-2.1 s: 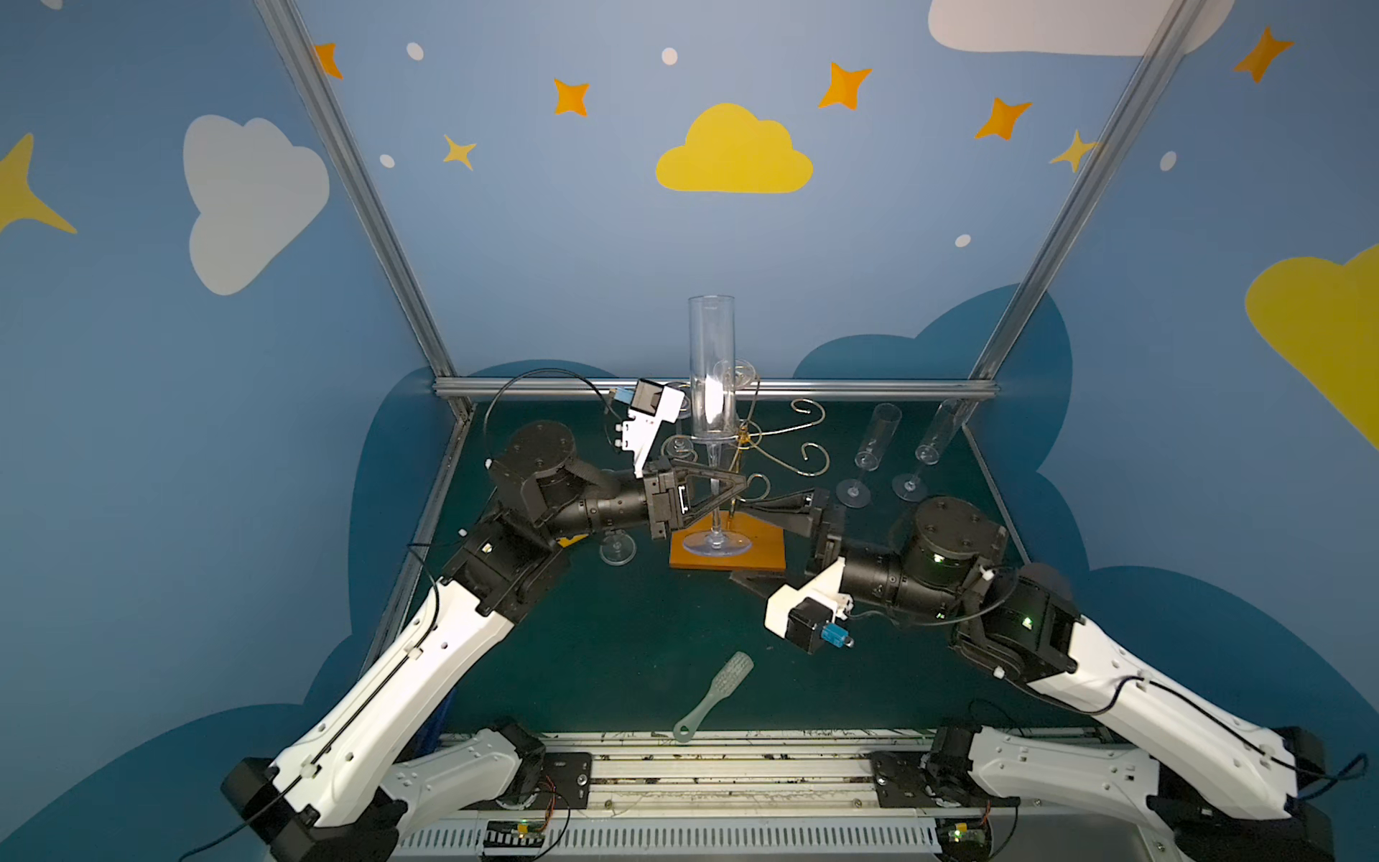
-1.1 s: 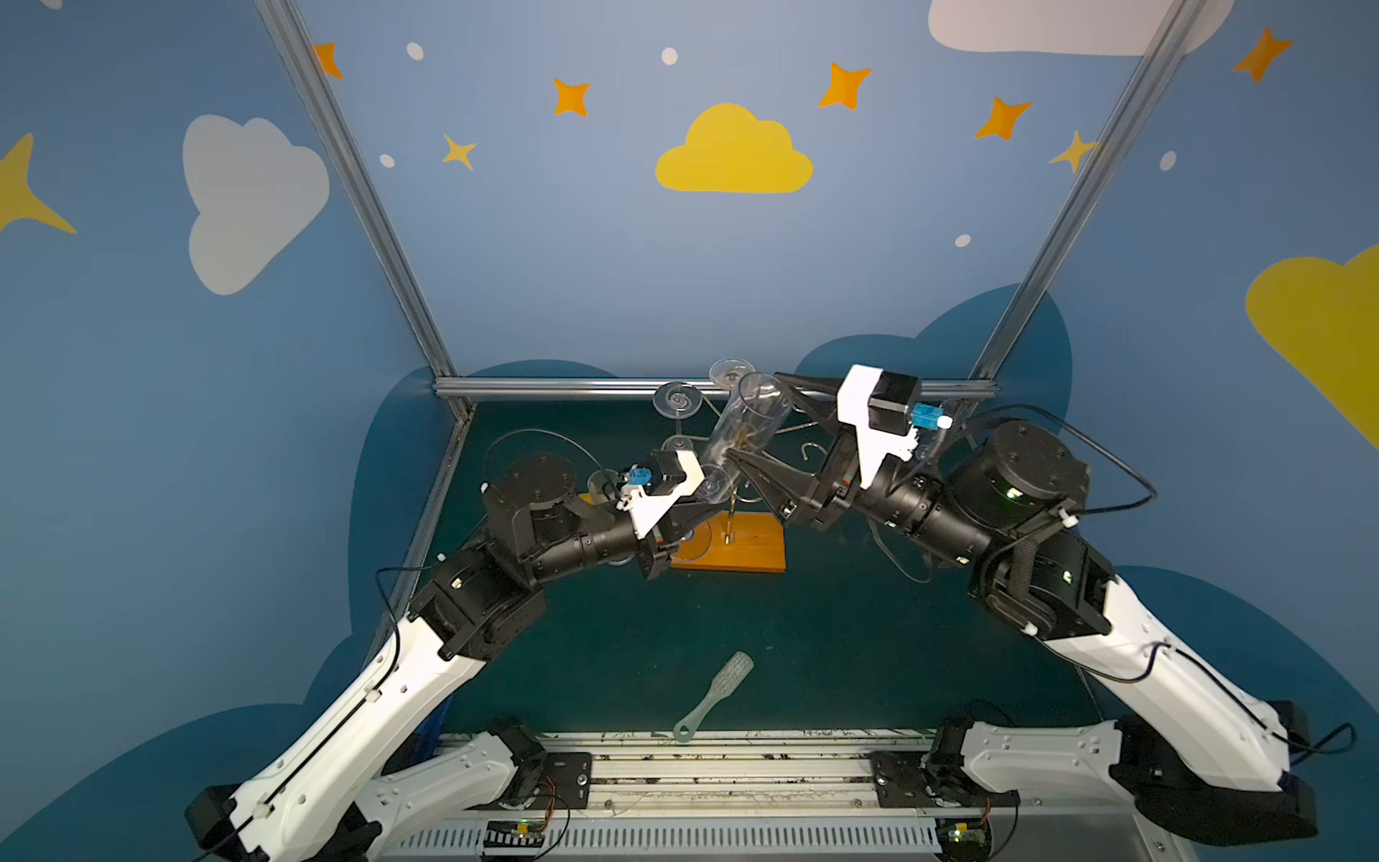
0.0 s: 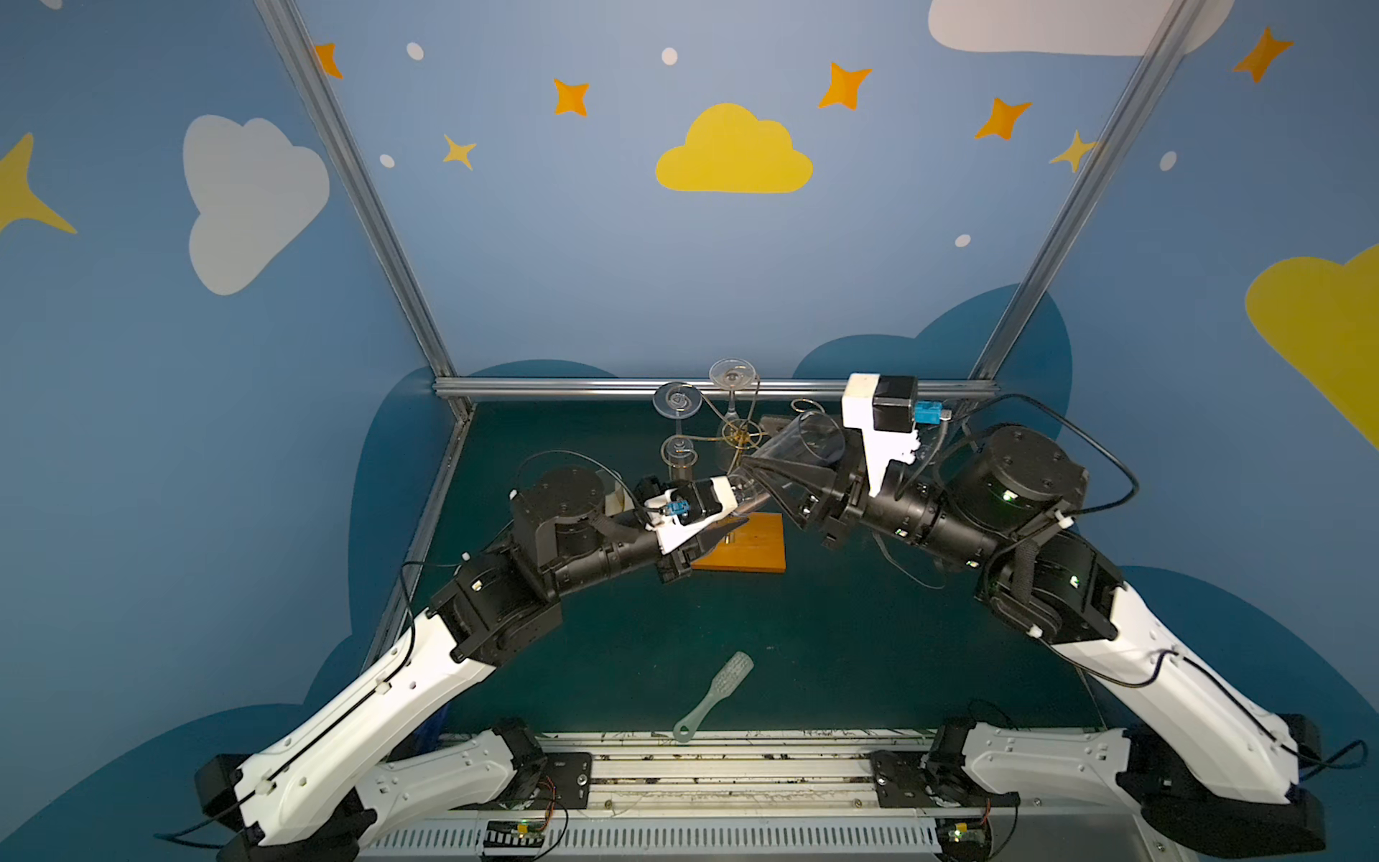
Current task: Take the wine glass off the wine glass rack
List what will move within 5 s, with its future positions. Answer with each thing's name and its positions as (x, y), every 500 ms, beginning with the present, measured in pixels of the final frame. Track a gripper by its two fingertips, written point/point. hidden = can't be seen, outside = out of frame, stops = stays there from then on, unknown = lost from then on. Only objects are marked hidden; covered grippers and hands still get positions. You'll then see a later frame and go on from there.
clear champagne flute: (767, 478) (771, 483) (858, 493) (889, 512) (902, 520) (877, 510) (849, 495) (837, 489) stops
left gripper: (730, 504)/(737, 522) (692, 478)/(726, 560) (625, 487)/(677, 565) (624, 484)/(679, 559) (621, 483)/(678, 555) (617, 484)/(674, 550) (617, 483)/(682, 543) (609, 483)/(674, 543) (600, 483)/(667, 546) stops
right gripper: (763, 422)/(741, 459) (769, 429)/(748, 465) (858, 444)/(830, 478) (887, 472)/(854, 495) (905, 488)/(869, 499) (894, 475)/(858, 479) (865, 459)/(833, 461) (857, 457)/(827, 459) (856, 459)/(824, 462) (858, 458)/(819, 468) (867, 452)/(825, 462)

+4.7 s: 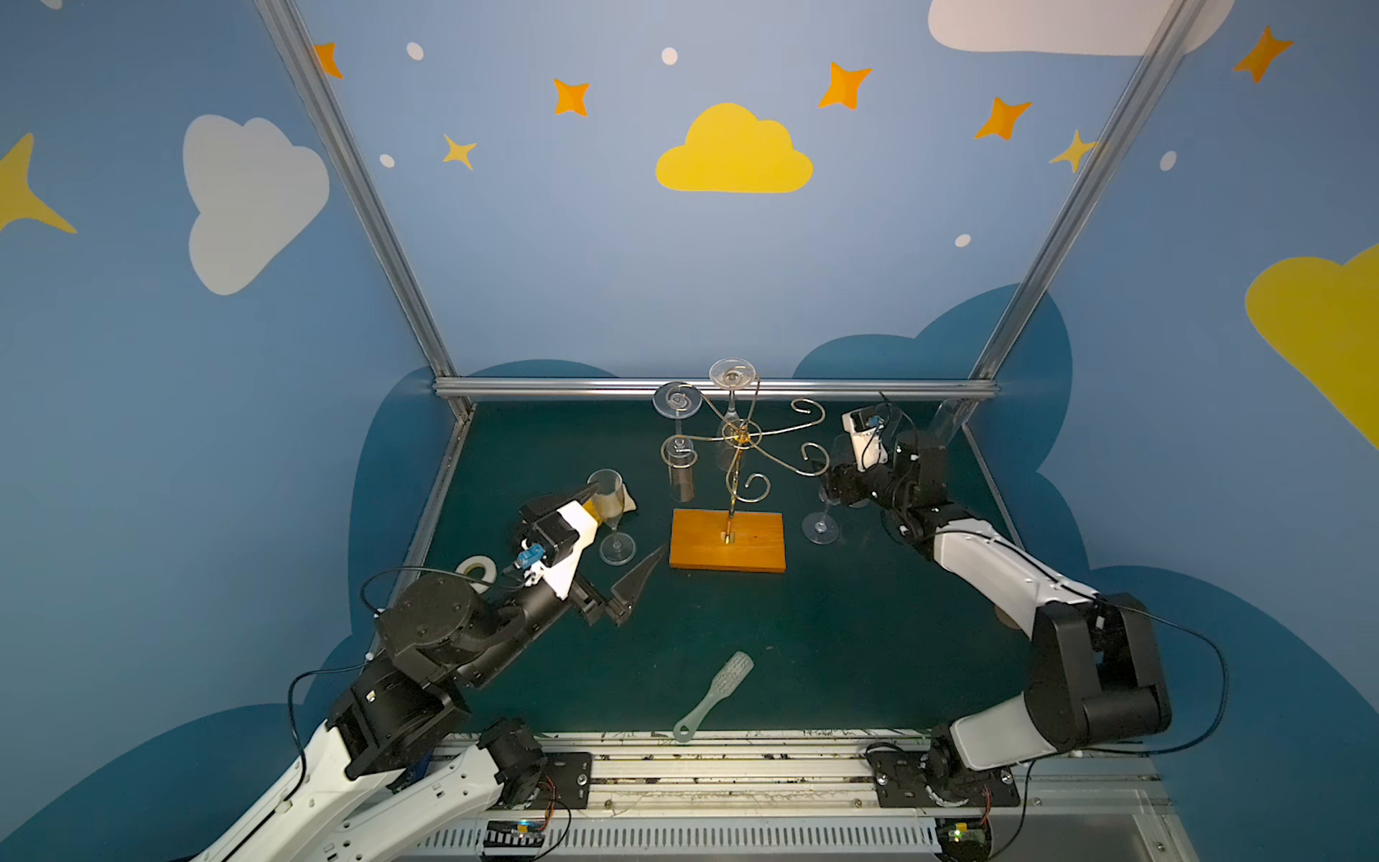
left gripper: (595, 485)/(662, 550) (593, 485)/(659, 550) (590, 487)/(655, 550) (583, 425)/(644, 460) (575, 362)/(634, 371) (629, 373)/(637, 379) (658, 386)/(655, 401) (664, 391)/(660, 407) (665, 395)/(663, 409) stops
right gripper: (860, 457)/(819, 468) (873, 448)/(830, 457) (907, 478)/(864, 487) (921, 509)/(875, 516) (935, 539)/(886, 545) (926, 544)/(878, 549) stops

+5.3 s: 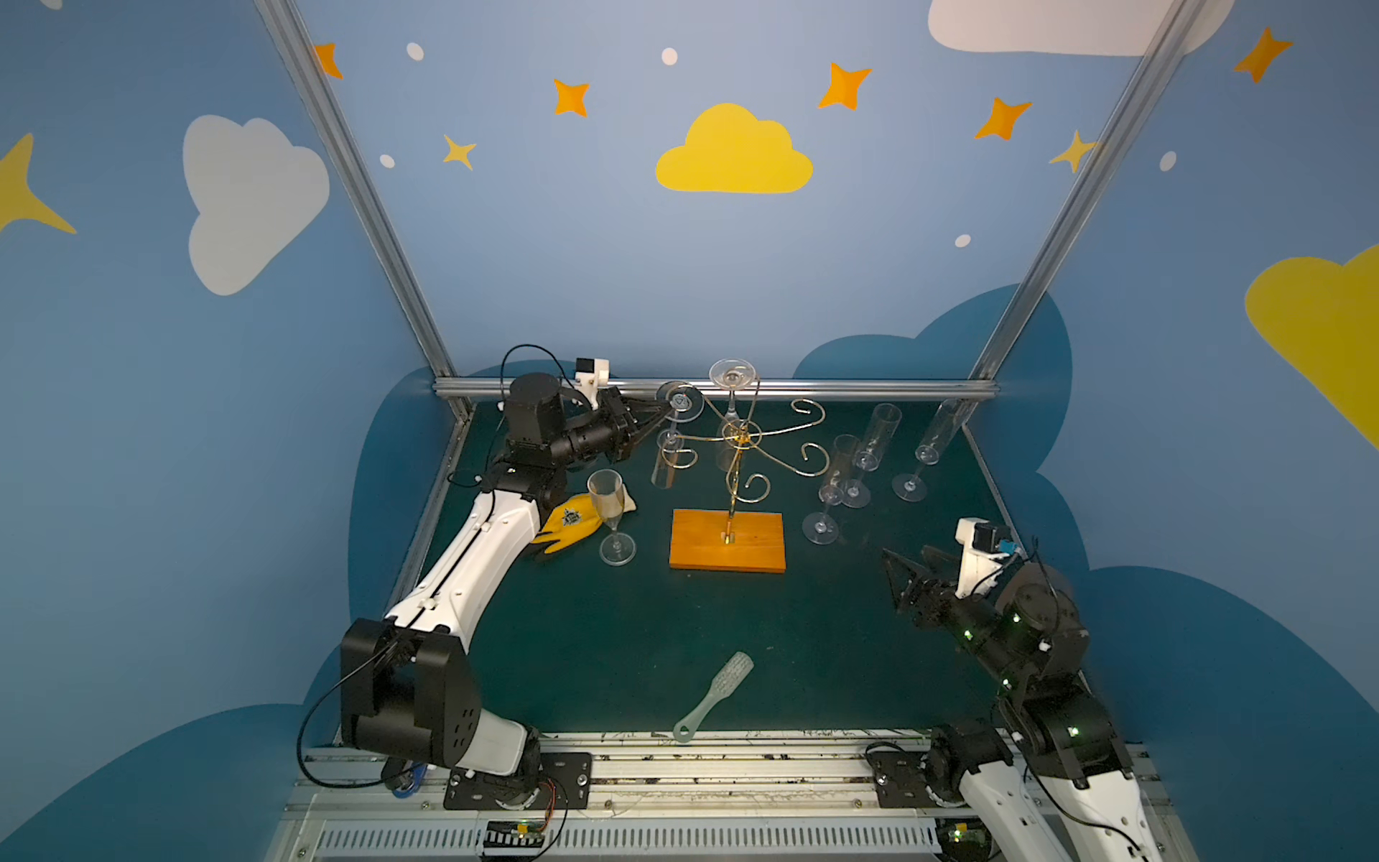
clear champagne flute: (670, 433) (672, 409) (691, 408) (683, 425) (638, 406) (598, 386) (623, 373) (668, 378) (720, 383) (745, 388) (740, 391)
left gripper: (672, 403)/(670, 409) (668, 377)/(668, 384) (689, 375)/(689, 382) (679, 393)/(679, 400) (648, 387)/(650, 394) (619, 384)/(624, 390) (648, 429)/(652, 435) (695, 476)/(699, 483) (738, 496)/(739, 505) (757, 506)/(758, 515) (746, 495)/(752, 524)
right gripper: (927, 547)/(881, 552) (927, 547)/(881, 552) (927, 547)/(881, 552) (926, 546)/(881, 550) (925, 539)/(881, 543) (923, 529)/(881, 533) (887, 473)/(858, 483) (833, 420)/(818, 440) (789, 422)/(783, 442) (758, 438)/(757, 452) (740, 453)/(740, 462)

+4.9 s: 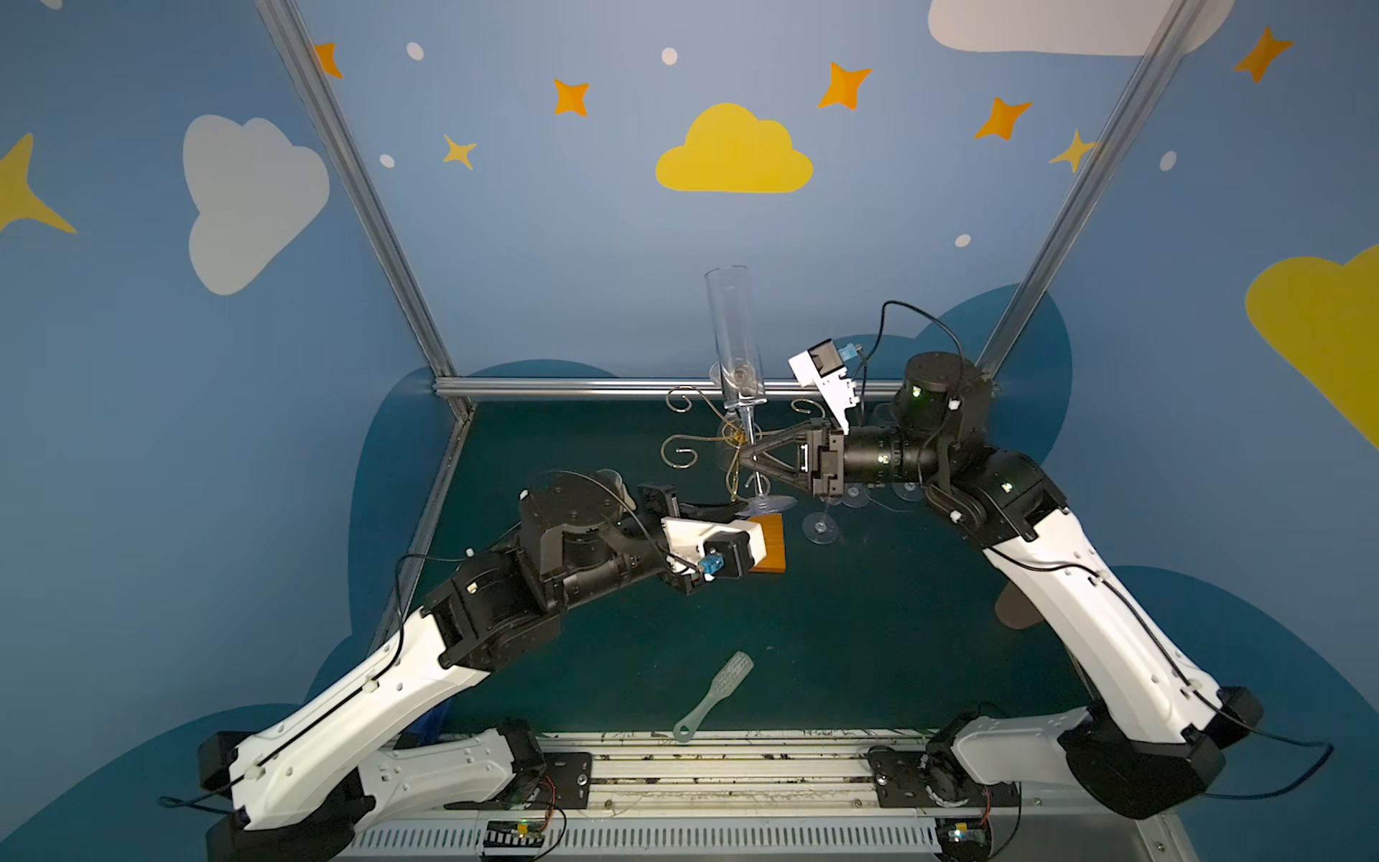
clear champagne flute: (741, 388) (735, 403) (713, 441) (703, 460) (694, 474) (686, 492) (672, 498) (627, 519) (596, 548) (596, 554) (611, 552)
left gripper: (752, 502)/(754, 517) (724, 465)/(745, 552) (672, 428)/(719, 503) (671, 419)/(713, 477) (676, 419)/(712, 450) (689, 432)/(708, 443) (677, 441)/(695, 451) (637, 470)/(658, 477) (596, 497)/(627, 503) (587, 509)/(619, 513) (604, 511)/(637, 513)
right gripper: (741, 450)/(741, 459) (735, 463)/(735, 472) (722, 503)/(722, 511) (715, 519)/(715, 528) (710, 531)/(710, 540) (703, 540)/(703, 553) (717, 522)/(709, 557) (811, 489)/(772, 542) (854, 486)/(808, 534) (873, 491)/(825, 528) (879, 493)/(829, 530)

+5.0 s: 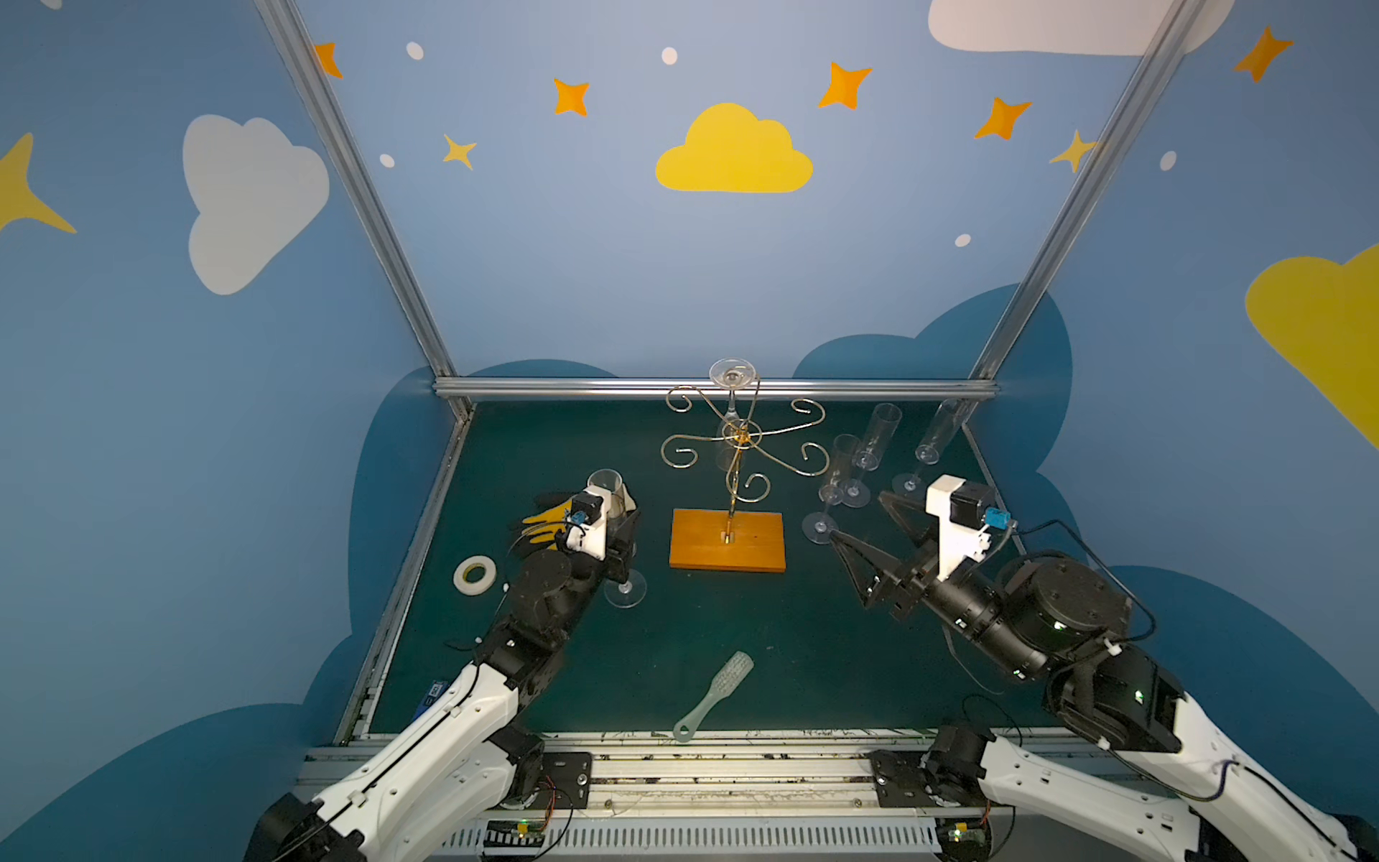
left gripper: (606, 511)/(638, 513) (614, 506)/(644, 509) (617, 506)/(648, 509) (617, 506)/(650, 509) (610, 513)/(653, 517) (605, 513)/(652, 519) (595, 508)/(643, 515) (579, 504)/(634, 518) (565, 504)/(627, 524) (552, 499)/(617, 525) (555, 490)/(621, 519)
right gripper: (879, 493)/(830, 530) (883, 493)/(834, 530) (885, 495)/(837, 532) (893, 496)/(844, 532) (899, 496)/(849, 530) (901, 495)/(849, 530) (901, 488)/(844, 522) (881, 444)/(825, 474) (857, 395)/(804, 419) (817, 345)/(783, 358) (787, 349)/(766, 359)

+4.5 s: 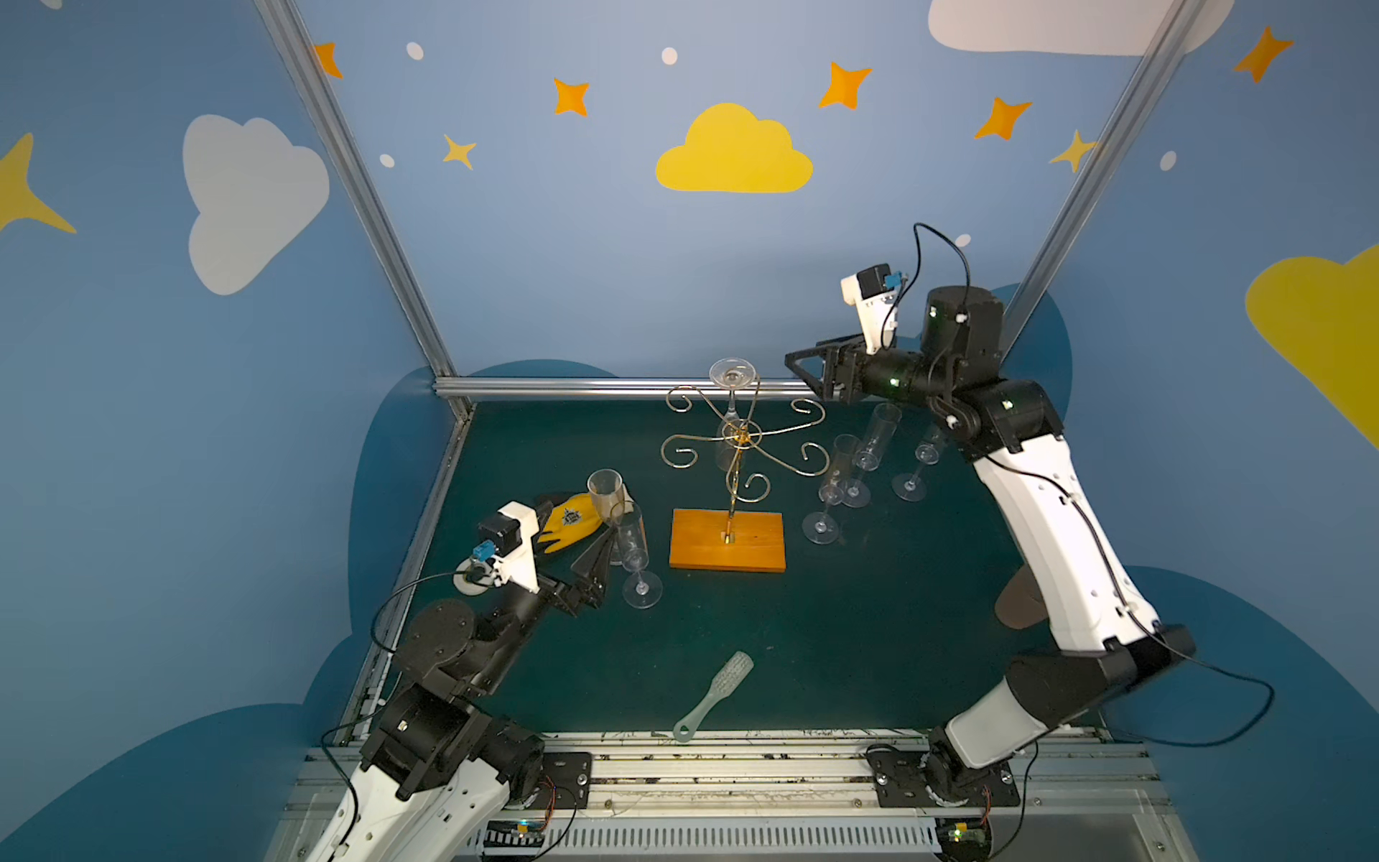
left gripper: (552, 500)/(616, 526) (555, 491)/(621, 520) (559, 482)/(625, 513) (603, 436)/(652, 461) (675, 364)/(693, 378) (725, 328)/(725, 335) (730, 352)/(730, 358) (730, 360)/(730, 369) stops
right gripper: (819, 345)/(784, 358) (789, 348)/(767, 359) (760, 352)/(750, 360) (768, 363)/(762, 370) (801, 378)/(794, 388) (852, 404)/(833, 419) (890, 451)/(862, 473) (894, 461)/(862, 481) (896, 467)/(869, 486) stops

